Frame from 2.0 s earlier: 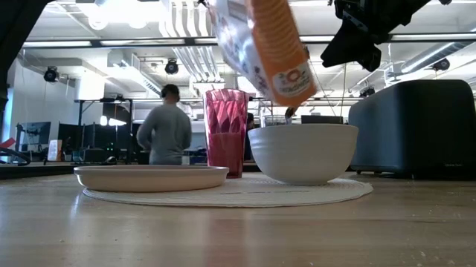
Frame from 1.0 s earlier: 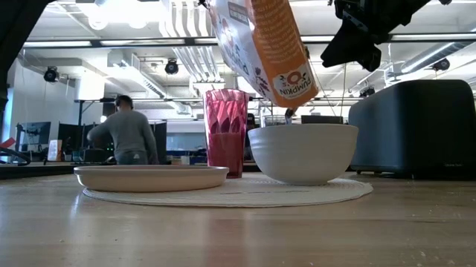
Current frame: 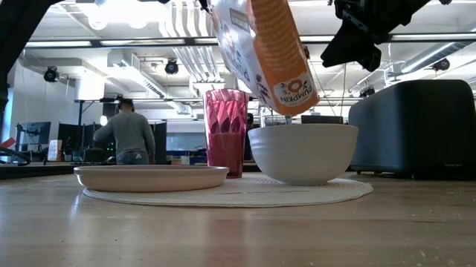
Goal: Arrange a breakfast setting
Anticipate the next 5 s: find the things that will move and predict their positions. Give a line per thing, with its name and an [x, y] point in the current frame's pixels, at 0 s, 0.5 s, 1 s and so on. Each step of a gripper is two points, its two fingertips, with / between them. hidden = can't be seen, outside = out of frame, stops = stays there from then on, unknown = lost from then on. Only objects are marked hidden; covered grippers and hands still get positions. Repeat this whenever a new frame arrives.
orange and white pumpkin cereal bag: [255, 28] [251, 26] [247, 21] [232, 12] [182, 10] [126, 29] [103, 43] [100, 66] [94, 81] [86, 95] [84, 102]
robot's left gripper: outside outside outside outside outside outside [77, 3]/outside [86, 58]/[89, 57] [84, 98]/[88, 98] [77, 111]/[81, 112] [86, 129]/[89, 129]

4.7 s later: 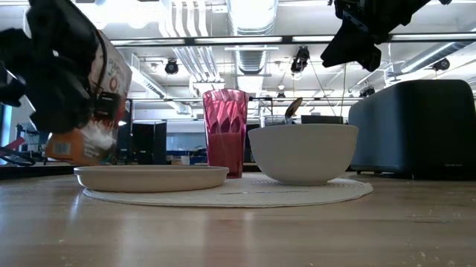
orange and white pumpkin cereal bag: [83, 100] [85, 104] [87, 108] [88, 109] [88, 108] [91, 108] [98, 108] stops
robot's left gripper: [83, 119]/[86, 119] [83, 129]/[87, 130] [70, 128]/[83, 130] [66, 130]/[83, 134] [64, 138]/[79, 142] [56, 140]/[71, 144] [47, 136]/[60, 139] [98, 113]/[105, 104] [149, 56]/[152, 40] [147, 55]/[149, 43] [148, 53]/[150, 44]

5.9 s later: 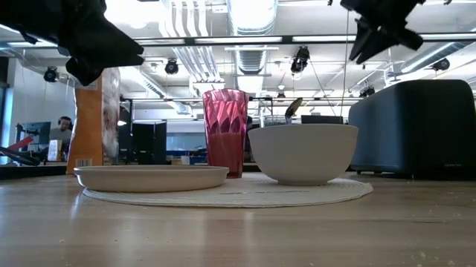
robot's left gripper: [143, 59]/[143, 50] [140, 56]/[140, 48] [135, 64]/[134, 57] [125, 69]/[124, 62] [121, 72]/[120, 65] stops
robot's right gripper: [353, 60]/[358, 62] [398, 57]/[404, 57] [404, 68]/[418, 66] [404, 80]/[415, 77] [401, 77]/[413, 73] [404, 84]/[417, 80] [406, 86]/[418, 83] [406, 86]/[416, 84] [408, 86]/[414, 84] [414, 90]/[420, 89] [417, 90]/[419, 89]

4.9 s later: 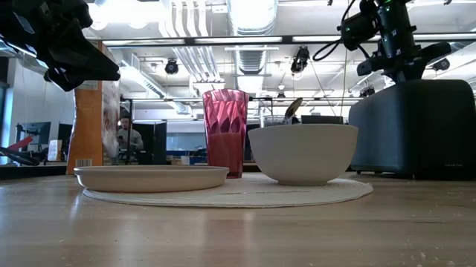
slice of toast: hidden [400, 98] [389, 79] [376, 62] [334, 45] [289, 60] [243, 74] [198, 88] [186, 107] [174, 126] [151, 143]
robot's left gripper: [119, 75]/[117, 69] [120, 73]/[118, 66] [121, 70]/[119, 63] [122, 66]/[121, 57] [129, 63]/[128, 54] [133, 54]/[131, 44] [125, 47]/[122, 36] [123, 45]/[120, 33] [118, 39]/[113, 27] stops
robot's right gripper: [417, 90]/[419, 89] [410, 86]/[411, 85] [389, 68]/[391, 68] [376, 51]/[377, 52] [338, 36]/[340, 37] [299, 27]/[300, 28] [248, 48]/[249, 50] [210, 65]/[211, 67] [193, 81]/[194, 83] [189, 97]/[190, 99] [185, 98]/[189, 104]

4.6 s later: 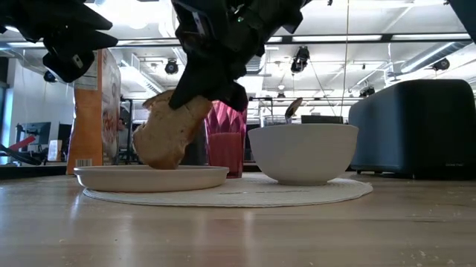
slice of toast: [171, 130] [146, 147] [121, 164] [121, 164] [121, 164] [121, 164] [121, 164] [121, 164] [121, 164] hidden hidden
robot's left gripper: [115, 38]/[111, 25] [115, 38]/[111, 25] [115, 38]/[110, 25] [116, 38]/[111, 26] [101, 71]/[98, 58] [50, 98]/[33, 82] [2, 147]/outside [47, 164]/[22, 162] [52, 167]/[29, 167] [87, 164]/[71, 166] [116, 161]/[107, 164]
robot's right gripper: [187, 101]/[188, 103] [185, 98]/[191, 106] [214, 80]/[220, 90] [278, 48]/[286, 58] [262, 56]/[268, 67] [267, 73]/[266, 82] [280, 83]/[278, 91] [285, 85]/[282, 92] stops

